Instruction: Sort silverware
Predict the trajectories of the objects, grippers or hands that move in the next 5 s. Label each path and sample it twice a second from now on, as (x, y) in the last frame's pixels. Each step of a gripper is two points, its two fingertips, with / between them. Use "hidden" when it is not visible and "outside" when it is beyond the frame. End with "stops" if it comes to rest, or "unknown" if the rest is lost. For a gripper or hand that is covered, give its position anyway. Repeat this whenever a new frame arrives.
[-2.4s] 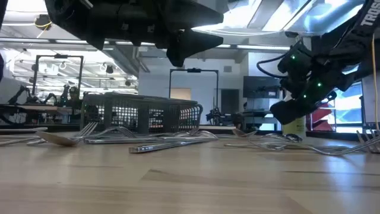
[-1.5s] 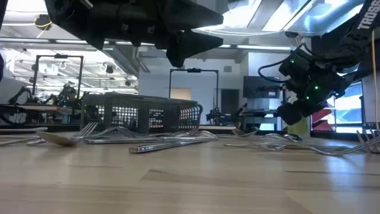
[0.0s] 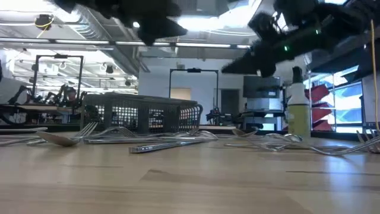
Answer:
gray cutlery basket: (141, 115) (141, 115) (141, 115) (141, 115) (141, 114) (141, 108) (154, 89) (170, 66) (216, 39) (276, 33) (303, 45)
left gripper: (187, 32)/(180, 11) (160, 45)/(154, 31) (132, 59)/(127, 50) (111, 79)/(107, 72) (107, 88)/(104, 80) (107, 86)/(104, 78) stops
right gripper: (222, 71)/(229, 65) (195, 82)/(200, 70) (168, 92)/(171, 75) (152, 99)/(155, 82) (151, 100)/(153, 90) (151, 93)/(153, 88) (161, 63)/(163, 58) (175, 26)/(177, 22) outside outside outside

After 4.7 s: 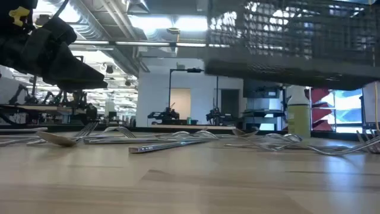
gray cutlery basket: (300, 33) (305, 53) (310, 73) (308, 87) (301, 97) (301, 102) (304, 102) (302, 101) (300, 101) (296, 100) (290, 99)
metal spoon: (255, 137) (255, 137) (255, 137) (255, 137) (255, 137) (255, 137) (255, 137) (254, 137) (253, 137) (247, 137) (238, 137)
right gripper: outside outside (299, 45)/(302, 40) (295, 53)/(298, 49) (288, 67)/(291, 63) (288, 73)/(291, 69) (291, 74)/(293, 70) (286, 74)/(288, 70) (282, 74)/(285, 70) (280, 72)/(283, 68) (276, 66)/(279, 63)

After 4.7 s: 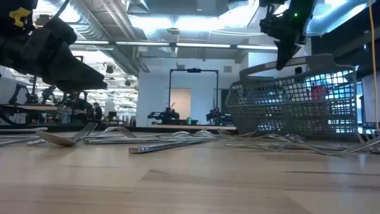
metal spoon: (243, 137) (235, 137) (211, 137) (207, 137) stops
metal spoon: (193, 136) (190, 136) (169, 136) (165, 136) stops
metal table knife: (171, 145) (171, 145) (165, 145) stops
metal fork: (89, 136) (89, 136) (80, 136) stops
left gripper: (107, 86)/(104, 77) (107, 86)/(104, 77) (107, 86)/(104, 77) (107, 86)/(104, 77) (107, 86)/(104, 77) (108, 86)/(104, 76) (109, 81)/(104, 70) (116, 73)/(111, 61) (142, 64)/(140, 59) (150, 66)/(152, 63) (149, 77)/(153, 72)
right gripper: (278, 70)/(281, 66) (274, 64)/(277, 61) (274, 61)/(278, 58) (278, 64)/(281, 61) (278, 67)/(282, 64) (273, 63)/(277, 60) (257, 44)/(259, 38) (241, 37)/(242, 28) (228, 84)/(224, 77) (218, 113)/(212, 107) (213, 121)/(208, 116)

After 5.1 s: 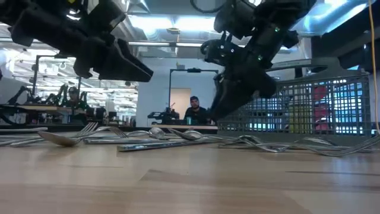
metal spoon: (207, 137) (207, 137) (205, 138) (202, 114) (204, 73) (208, 64) (220, 65) (231, 67) (229, 71) (230, 95) (233, 105)
metal table knife: (163, 145) (163, 145) (161, 145) (150, 146) stops
left gripper: (149, 80)/(153, 73) (151, 82)/(156, 75) (151, 82)/(156, 75) (151, 82)/(156, 75) (154, 77)/(157, 72) (156, 71)/(159, 68) stops
right gripper: (213, 121)/(207, 117) (210, 137)/(203, 133) (214, 141)/(210, 139) (204, 120)/(201, 117) (204, 78)/(201, 75) (207, 67)/(204, 64) (218, 65)/(215, 62) (229, 63)/(226, 61) (226, 66)/(223, 64) (229, 68)/(222, 66) (225, 60)/(216, 58)

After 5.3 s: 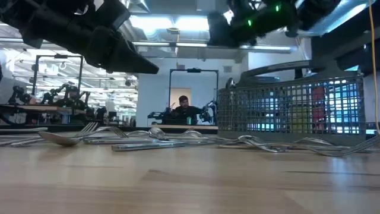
metal spoon: (165, 136) (165, 136) (165, 136) (165, 136) (165, 136) (164, 136) (162, 136) (161, 130) (173, 109) (184, 88) (201, 63)
large metal spoon: (77, 139) (77, 139) (77, 139) (77, 139) (77, 139) (76, 139) (74, 139) (62, 140) stops
metal fork: (78, 136) (78, 136) (78, 136) (78, 136) (78, 136) (78, 136) (76, 136) (69, 136) stops
left gripper: (156, 73)/(159, 69) (151, 91)/(154, 85) (151, 109)/(157, 99) (156, 126)/(166, 113) (159, 138)/(170, 123) (161, 138)/(169, 131) (163, 137)/(167, 135) (163, 130)/(166, 127) (173, 109)/(176, 106) (183, 88)/(186, 85) (200, 63)/(203, 61)
right gripper: (216, 46)/(207, 44) (195, 70)/(189, 67) (189, 92)/(185, 89) (197, 100)/(193, 96) (201, 103)/(197, 99) (200, 102)/(197, 99) (200, 100)/(197, 96) (202, 87)/(198, 84) (215, 69)/(211, 64) (228, 50)/(225, 44) (246, 41)/(244, 35)

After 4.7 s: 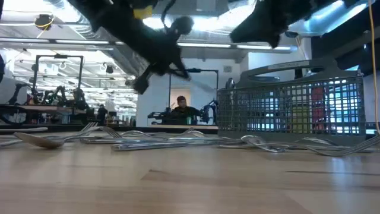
metal spoon: (189, 80) (208, 58) (218, 66) (217, 79) (218, 79) (218, 81) (217, 82) (217, 82) (218, 86) (208, 119) (202, 133)
left gripper: (187, 79)/(190, 77) (207, 58)/(210, 56) (219, 66)/(221, 64) (216, 79)/(218, 77) (218, 79)/(219, 76) (217, 80)/(219, 78) (216, 81)/(219, 79) (216, 81)/(218, 79) (217, 79)/(221, 72) (211, 79)/(219, 70) (200, 93)/(205, 90)
right gripper: (233, 42)/(230, 36) (251, 41)/(248, 35) (252, 44)/(249, 37) (254, 47)/(251, 40) (254, 46)/(251, 40) (254, 47)/(251, 40) (254, 47)/(252, 40) (254, 47)/(252, 40) (255, 46)/(253, 39) (256, 47)/(253, 40) (257, 48)/(254, 42)

